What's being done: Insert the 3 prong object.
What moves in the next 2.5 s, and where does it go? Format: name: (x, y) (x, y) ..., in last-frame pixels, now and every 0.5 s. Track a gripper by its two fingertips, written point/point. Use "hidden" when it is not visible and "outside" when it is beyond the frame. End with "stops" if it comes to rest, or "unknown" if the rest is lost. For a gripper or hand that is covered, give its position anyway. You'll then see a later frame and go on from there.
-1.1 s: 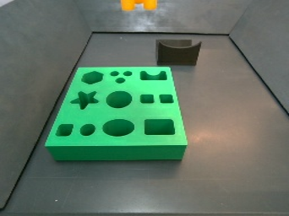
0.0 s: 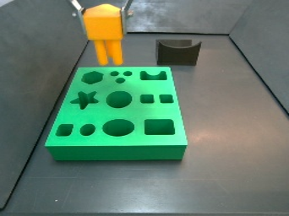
orange three-prong peg: (105, 32) (104, 43) (109, 51) (113, 53) (116, 53) (118, 56)
robot gripper: (85, 34)/(125, 35) (86, 43)/(122, 48) (92, 50)/(125, 57) (99, 51)/(126, 60) (106, 51)/(123, 61) (110, 55)/(121, 66)

